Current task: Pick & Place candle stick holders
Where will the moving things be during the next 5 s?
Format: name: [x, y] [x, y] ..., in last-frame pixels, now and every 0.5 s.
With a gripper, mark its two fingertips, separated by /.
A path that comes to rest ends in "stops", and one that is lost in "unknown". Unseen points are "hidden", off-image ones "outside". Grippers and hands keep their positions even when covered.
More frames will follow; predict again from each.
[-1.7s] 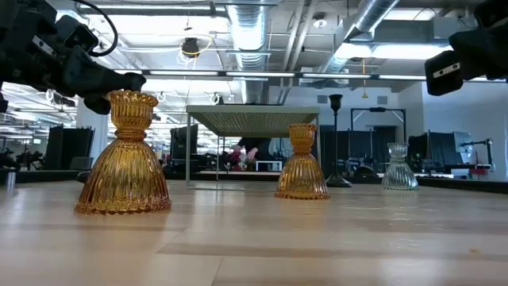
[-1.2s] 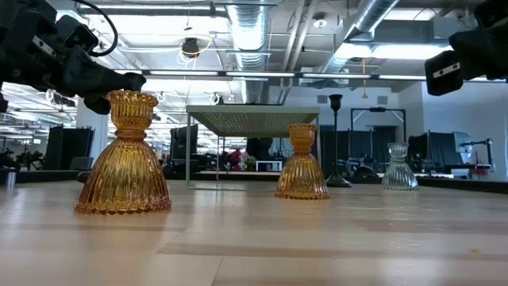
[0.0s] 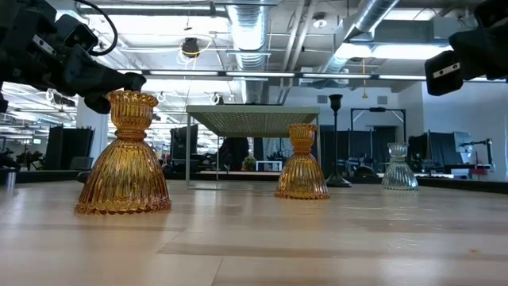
robot's left gripper: [129, 86]/[129, 85] [124, 82]/[124, 82] [99, 67]/[98, 66] [81, 4]/[80, 3] [122, 6]/[121, 5] [129, 8]/[129, 8] [138, 26]/[137, 25] [145, 10]/[145, 10] [145, 1]/[145, 1] [145, 3]/[145, 2] [152, 17]/[152, 16]
robot's right gripper: [452, 41]/[452, 41] [452, 41]/[452, 41] [452, 40]/[452, 40] [452, 37]/[452, 37] [452, 32]/[452, 32] [428, 45]/[428, 45] [423, 48]/[423, 48] [410, 29]/[410, 29] [403, 33]/[403, 33] [483, 14]/[483, 14] [494, 29]/[494, 29]

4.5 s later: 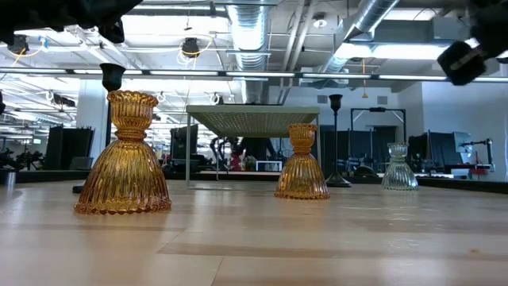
black metal candlestick holder: hidden hidden hidden hidden hidden hidden hidden [505, 71] [436, 41] [363, 12] [339, 24]
robot's left gripper: [145, 3]/[145, 2] [152, 17]/[152, 16] [159, 35]/[158, 35] [163, 28]/[163, 27] [164, 25]/[164, 25] [164, 24]/[164, 24] [164, 24]/[164, 24] [165, 24]/[165, 24] outside outside outside
robot's right gripper: [483, 14]/[483, 14] [494, 29]/[494, 29] outside outside outside outside outside outside [422, 75]/[422, 75] [345, 35]/[345, 35] [329, 55]/[329, 55]

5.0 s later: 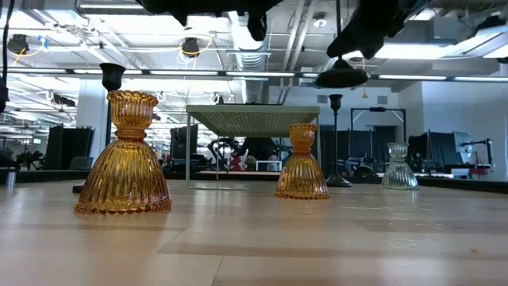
black metal candlestick holder: [339, 24] [336, 27] [333, 30] [333, 30] [333, 30] [332, 32] [314, 34] [272, 39] [249, 59] [242, 67] [234, 74]
robot's left gripper: outside outside outside outside outside outside [328, 6]/[328, 5] [278, 22]/[278, 21] [250, 53]/[251, 53] [233, 73]/[234, 73] [234, 75]/[234, 75]
robot's right gripper: [329, 55]/[329, 55] [325, 63]/[325, 63] [323, 61]/[323, 61] [323, 61]/[323, 61] [323, 61]/[323, 61] [325, 58]/[324, 60] [361, 25]/[357, 32] [395, 23]/[395, 23] [418, 51]/[418, 51] stops

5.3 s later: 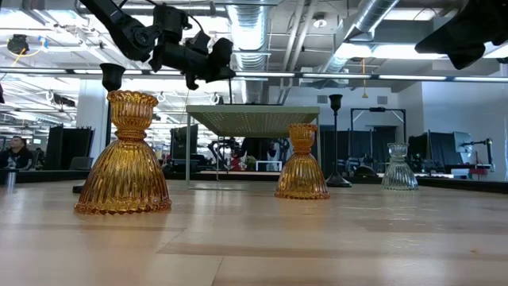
robot's left gripper: [234, 75]/[235, 75] [238, 84]/[239, 83] [237, 86]/[240, 85] [235, 88]/[243, 84] [227, 78]/[237, 73] [212, 67]/[220, 60] [212, 41]/[212, 33] [206, 31]/[206, 31] [177, 22]/[177, 22] [173, 10]/[173, 10] [172, 18]/[172, 17]

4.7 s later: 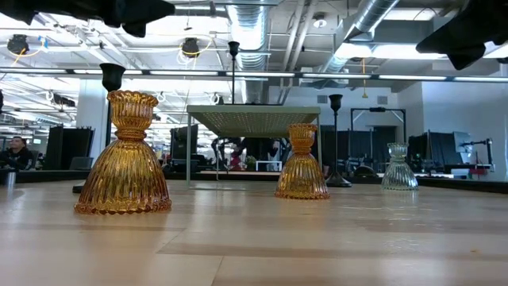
black metal candlestick holder: [336, 141] [336, 141] [336, 141] [336, 141] [336, 141] [336, 141] [336, 141] [336, 141] [337, 134] [327, 102] [296, 85]
robot's right gripper: [419, 48]/[419, 48] [417, 48]/[417, 48] [382, 66]/[382, 66] [352, 100]/[352, 100] [345, 108]/[349, 109] [334, 102]/[349, 106] [329, 127]/[341, 128] [330, 129]/[339, 130] [332, 125]/[333, 125] [330, 81]/[330, 81] [304, 30]/[304, 30]

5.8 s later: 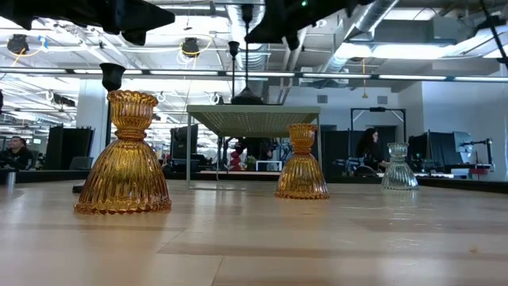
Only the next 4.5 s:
black metal candlestick holder: [247, 56] [254, 63] [261, 70] [264, 78] [261, 86] [258, 86] [254, 82] [245, 70] [239, 59] [236, 56]
robot's left gripper: [173, 19]/[173, 19] [173, 19]/[173, 19] [173, 19]/[173, 19] [173, 18]/[173, 18] [173, 18]/[173, 18] [173, 18]/[173, 18] [173, 19]/[173, 18] [173, 19]/[173, 18] [173, 18]/[173, 18] [181, 35]/[181, 35]
robot's right gripper: [246, 41]/[246, 41] [257, 57]/[257, 57] [260, 59]/[260, 59] [262, 73]/[262, 73] [261, 80]/[261, 80] [260, 79]/[260, 79] [253, 76]/[253, 76] [248, 52]/[248, 52] [239, 42]/[239, 42] [243, 54]/[243, 54]

